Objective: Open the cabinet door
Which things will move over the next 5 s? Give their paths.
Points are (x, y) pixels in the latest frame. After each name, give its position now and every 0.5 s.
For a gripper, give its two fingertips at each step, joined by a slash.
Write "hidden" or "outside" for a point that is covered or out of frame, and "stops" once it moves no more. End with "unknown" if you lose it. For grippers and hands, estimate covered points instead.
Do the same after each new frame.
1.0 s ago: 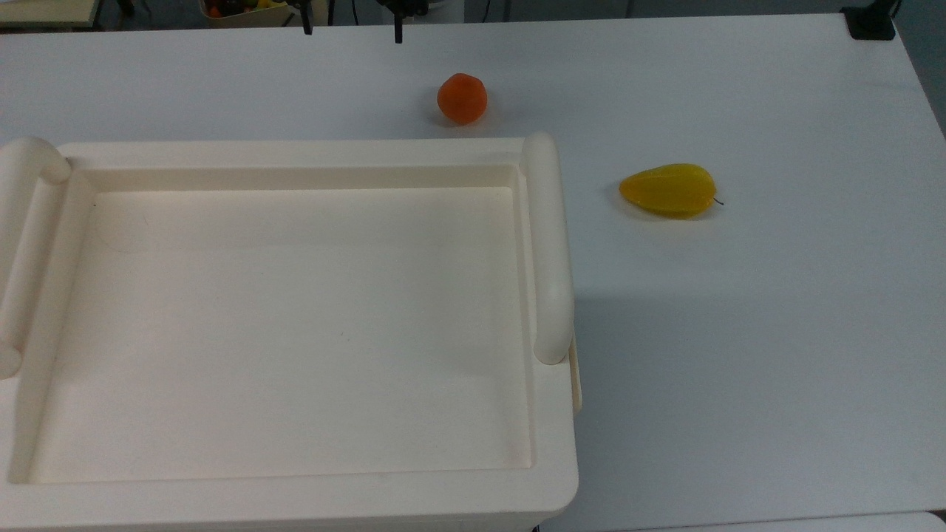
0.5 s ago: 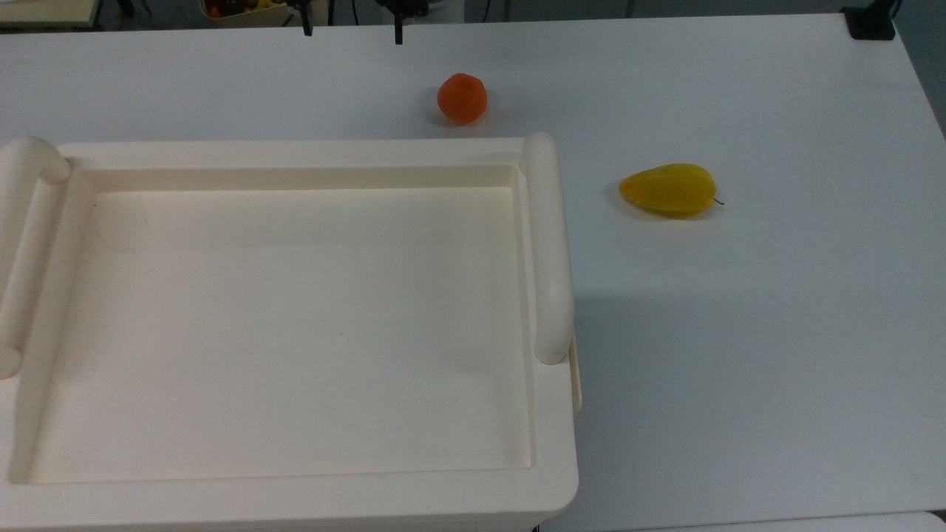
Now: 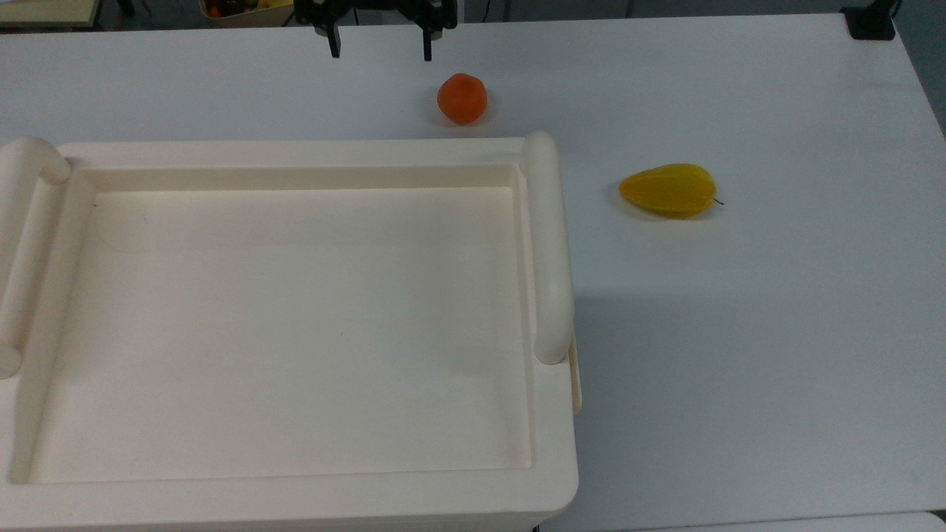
gripper: (343, 53)/(426, 55) (388, 124)/(477, 120) (400, 164)/(497, 161) (416, 207)/(505, 211) (440, 214)/(481, 216) (456, 215)/(477, 216) (460, 214)/(475, 215) (457, 187)/(472, 188) (432, 148)/(486, 153) (410, 76)/(507, 85) (421, 70)/(533, 74)

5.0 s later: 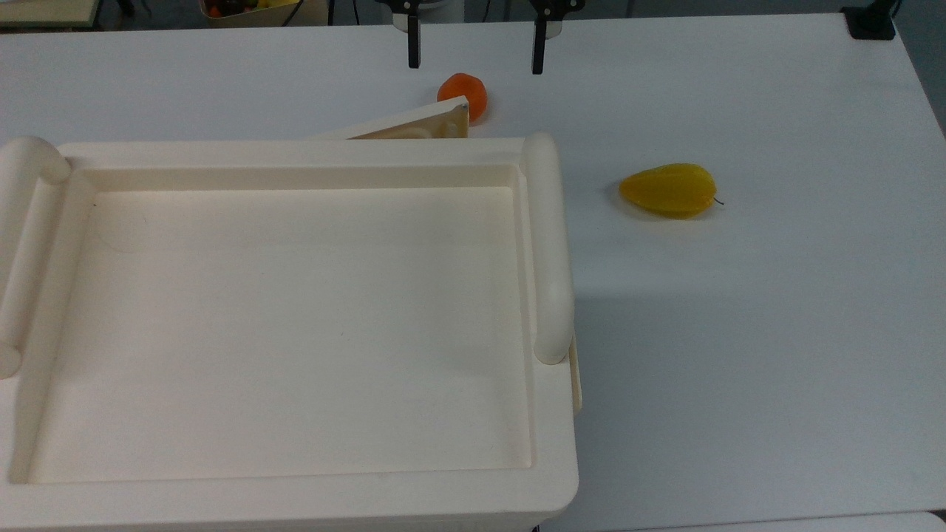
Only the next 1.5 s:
cream cabinet door: (313, 188) (312, 185) (300, 164) (271, 138)
gripper: (420, 68)/(531, 72) (437, 121)/(547, 123) (422, 103)/(525, 110) (380, 33)/(475, 45)

